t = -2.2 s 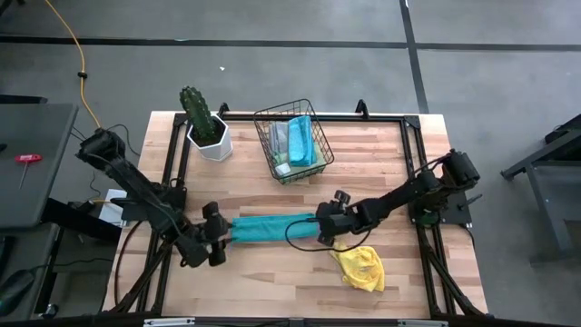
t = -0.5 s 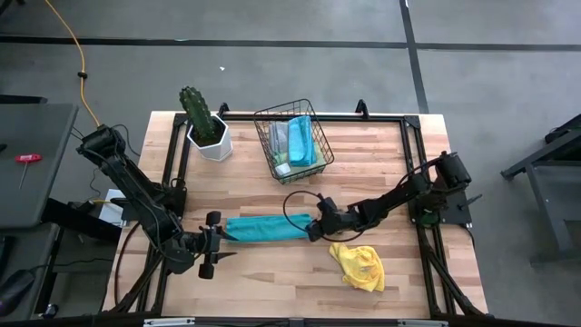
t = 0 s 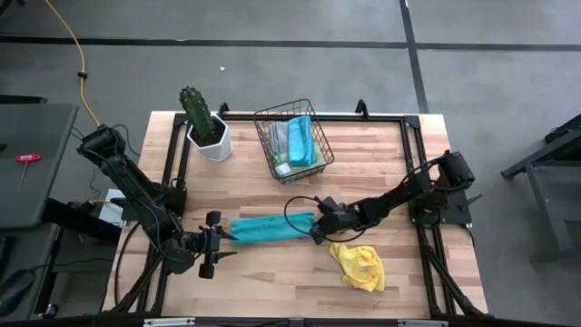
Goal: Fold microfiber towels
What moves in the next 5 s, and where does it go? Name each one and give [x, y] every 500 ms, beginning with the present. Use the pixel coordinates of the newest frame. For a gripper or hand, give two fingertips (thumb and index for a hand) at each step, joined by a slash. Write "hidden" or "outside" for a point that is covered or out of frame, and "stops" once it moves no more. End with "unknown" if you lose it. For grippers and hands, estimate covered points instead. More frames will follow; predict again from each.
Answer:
teal microfiber towel: [273, 228] [299, 220] [293, 220] [286, 220] [281, 221] [277, 222] stops
robot's left gripper: [238, 241]/[237, 253] [248, 231]/[249, 239] [257, 232]/[258, 232] stops
robot's right gripper: [317, 225]/[317, 224] [339, 212]/[339, 212] [338, 215]/[338, 215] [325, 212]/[325, 212] [306, 212]/[306, 212] [288, 221]/[288, 221] [275, 226]/[275, 226] [264, 229]/[264, 229] [263, 228]/[264, 226] [263, 226]/[266, 217] [274, 225]/[279, 216]

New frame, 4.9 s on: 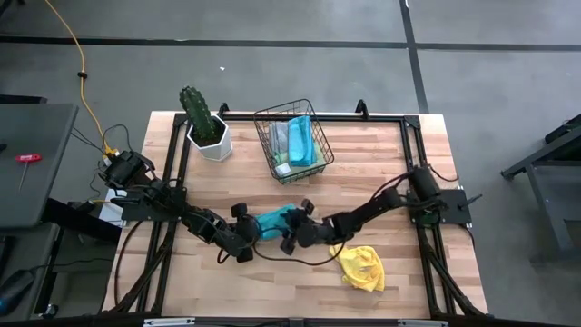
teal microfiber towel: [274, 223] [273, 222] [275, 220] [275, 219] [275, 219] [275, 218] [275, 218] [275, 218] [271, 219] [271, 220] [279, 199]
robot's left gripper: [259, 231]/[259, 231] [259, 231]/[259, 231] [250, 233]/[250, 233] [269, 227]/[269, 227] [261, 228]/[261, 228] [253, 228]/[253, 228] [245, 230]/[245, 230] stops
robot's right gripper: [275, 225]/[280, 216] [270, 226]/[275, 217] [276, 223]/[281, 213] [284, 220]/[289, 212] [283, 221]/[288, 212] [283, 221]/[288, 212] [297, 217]/[304, 211] [290, 220]/[297, 216] [286, 223]/[292, 220] [287, 220]/[288, 220] [304, 214]/[304, 214]

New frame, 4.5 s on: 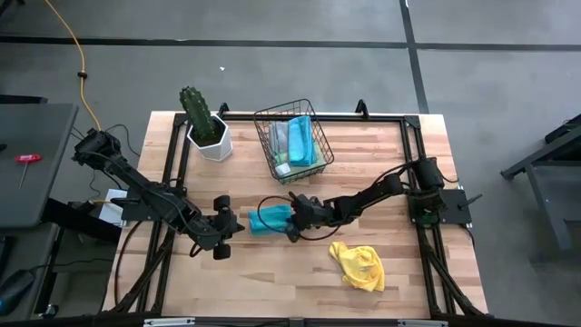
teal microfiber towel: [271, 220] [279, 199] [287, 179] [287, 163] [283, 153] [281, 145] [280, 144] stops
yellow microfiber towel: [360, 267] [360, 267] [360, 267] [360, 267] [360, 267] [360, 267] [360, 267] [360, 267] [360, 267] [360, 267] [346, 259]
human hand: outside outside outside outside [316, 325]/[324, 323] [295, 321]/[310, 322] [294, 320]/[313, 324] outside outside outside outside
robot's right gripper: [287, 220]/[288, 220] [304, 214]/[304, 214] [296, 169]/[296, 169] [291, 144]/[291, 144] [291, 139]/[291, 139] [282, 128]/[281, 127] [286, 124]/[282, 117] [317, 129]/[318, 117] [342, 212]/[347, 201] [338, 244]/[344, 236] [338, 251]/[344, 244]

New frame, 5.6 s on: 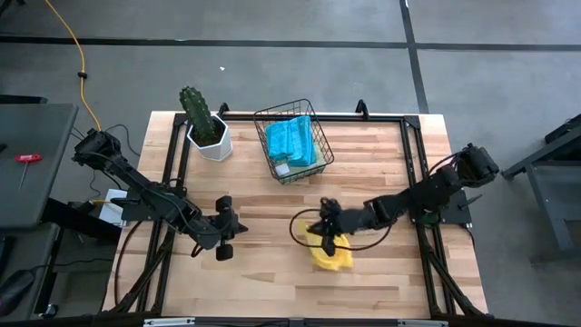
yellow microfiber towel: [330, 249] [290, 235] [290, 241] [290, 241] [291, 241] [291, 241] [291, 241] [291, 241] [291, 241] [286, 241] [279, 243]
robot's left gripper: [247, 230]/[247, 230] [255, 230]/[255, 232] [261, 235]/[260, 248] [282, 248]/[280, 264] [291, 241]/[290, 256] [293, 247]/[292, 262] [295, 244]/[295, 257] [297, 247]/[297, 253] [295, 251]/[295, 251] [262, 247]/[262, 247] [246, 249]/[246, 249]
robot's right gripper: [309, 232]/[309, 231] [292, 238]/[292, 237] [292, 234]/[292, 234] [292, 232]/[292, 232] [292, 232]/[292, 232] [293, 232]/[293, 232] [292, 232]/[292, 232] [293, 232]/[293, 232] [293, 232]/[293, 232] [294, 229]/[294, 229] [300, 245]/[300, 235]

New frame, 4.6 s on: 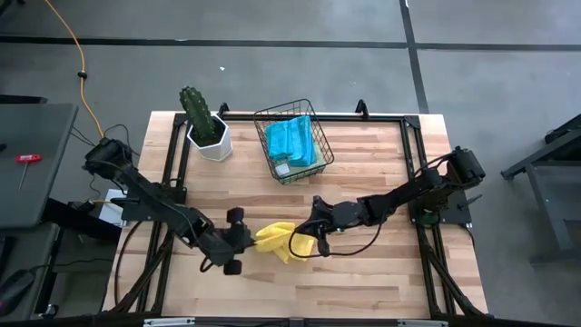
yellow microfiber towel: [285, 241] [277, 243] [276, 243] [276, 244] [280, 239] [284, 234] [281, 192] [277, 198] [272, 218] [270, 226] [270, 226]
robot's left gripper: [257, 246]/[257, 246] [245, 250]/[245, 250] [243, 250]/[243, 250] [243, 250]/[243, 250] [244, 243]/[244, 243] [247, 228]/[247, 228] [239, 170]/[239, 170] [233, 174]/[233, 174] [236, 239]/[236, 239] [241, 263]/[241, 263] [241, 262]/[241, 262]
robot's right gripper: [295, 230]/[295, 230] [304, 248]/[304, 237] [312, 256]/[312, 245] [304, 258]/[304, 247] [312, 258]/[312, 257] [329, 237]/[329, 237] [336, 186]/[336, 186] [335, 192]/[335, 192] [332, 245]/[332, 245] [318, 257]/[318, 257] [296, 277]/[293, 270]

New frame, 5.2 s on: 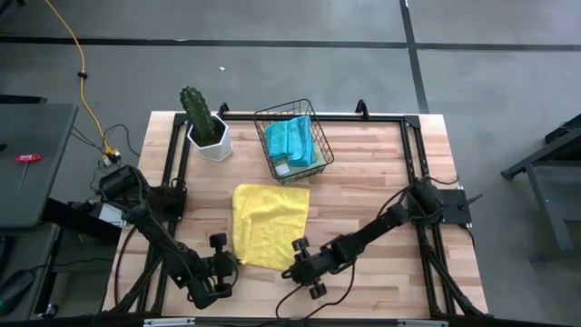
yellow microfiber towel: [270, 226] [271, 226] [277, 233] [281, 239] [285, 243] [285, 230] [282, 223] [283, 221] stops
robot's left gripper: [241, 262]/[241, 262] [241, 262]/[241, 262] [242, 264]/[242, 264] [240, 272]/[240, 272] [237, 279]/[237, 280] [243, 228]/[243, 228] [245, 208]/[245, 208] [244, 195]/[244, 195] [247, 196]/[247, 196] [247, 192]/[248, 193] [246, 187]/[249, 195]
robot's right gripper: [295, 277]/[292, 268] [295, 272]/[295, 270] [313, 276]/[313, 276] [330, 285]/[330, 285] [326, 284]/[326, 284] [324, 246]/[324, 246] [325, 219]/[325, 219] [326, 211]/[326, 211] [328, 211]/[328, 211] [326, 211]/[326, 211] [326, 214]/[330, 206]

